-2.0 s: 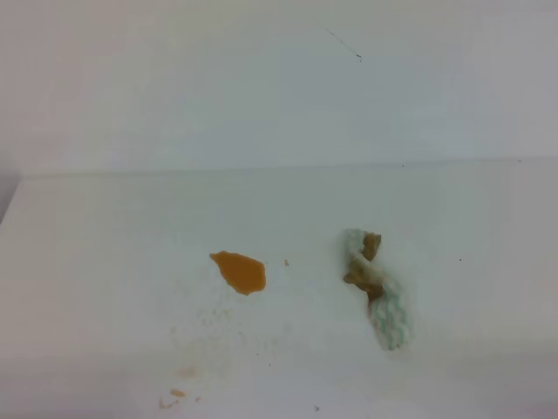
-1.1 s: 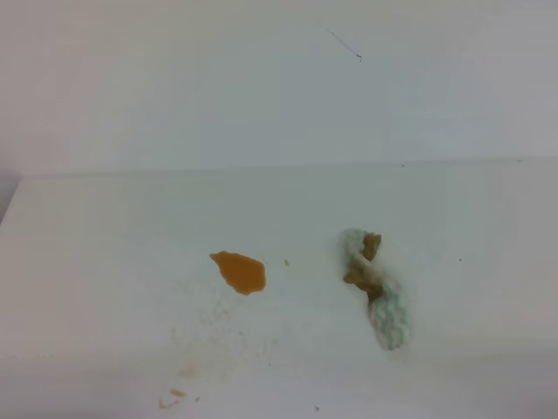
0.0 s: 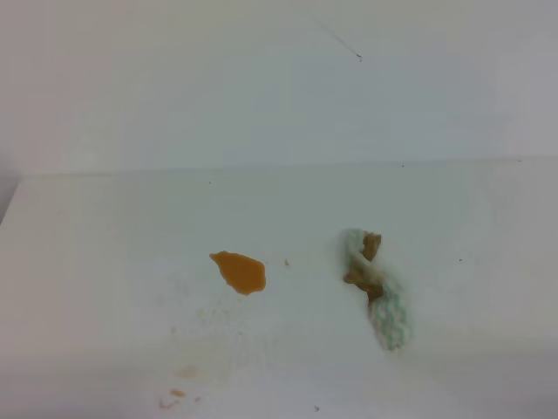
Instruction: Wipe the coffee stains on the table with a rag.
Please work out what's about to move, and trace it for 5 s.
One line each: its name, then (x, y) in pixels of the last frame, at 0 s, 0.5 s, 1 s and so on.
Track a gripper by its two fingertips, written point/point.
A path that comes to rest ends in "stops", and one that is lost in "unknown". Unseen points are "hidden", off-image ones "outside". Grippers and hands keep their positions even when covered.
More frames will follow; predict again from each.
stained green and white rag: (377, 288) (377, 288) (377, 288) (377, 288) (377, 288) (377, 288) (371, 287) (345, 280) (318, 273) (273, 261) (268, 273)
black robot gripper: outside outside outside outside (517, 207)/(511, 199) (388, 225)/(374, 215) (359, 252)/(350, 246) (326, 262)/(319, 256) (293, 272)/(289, 265) (251, 256)/(246, 250) (242, 270)/(237, 264)

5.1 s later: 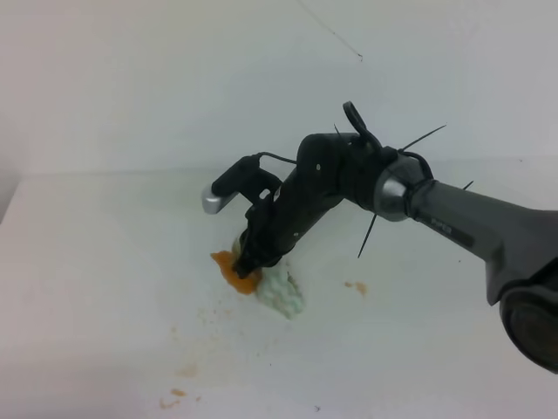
stained green and white rag: (268, 276) (239, 270) (214, 258) (235, 255) (233, 263) (231, 271) (269, 218) (308, 164) (348, 159) (391, 228) (408, 260)
black robot gripper: (241, 273)/(236, 267) (207, 270)/(202, 264) (188, 255)/(184, 249) (227, 266)/(221, 261) (214, 275)/(208, 269) (201, 284)/(195, 278) (243, 217)/(237, 210) (285, 149)/(279, 142) (327, 136)/(322, 129) (370, 203)/(367, 197) (384, 236)/(382, 230)

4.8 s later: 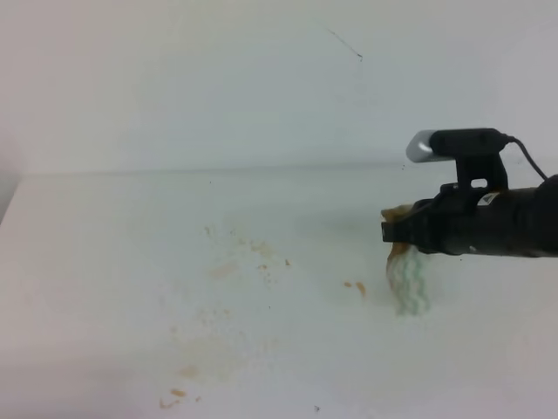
stained green and white rag: (406, 259) (412, 261) (422, 187) (421, 184) (425, 251) (443, 295) (441, 299) stops
black robot gripper: (385, 235)/(384, 229) (382, 237)/(380, 231) (382, 163)/(379, 156) (384, 162)/(380, 155) (387, 232)/(383, 225) (417, 275)/(414, 260) (456, 282)/(473, 246) (522, 322)/(529, 263) outside outside outside

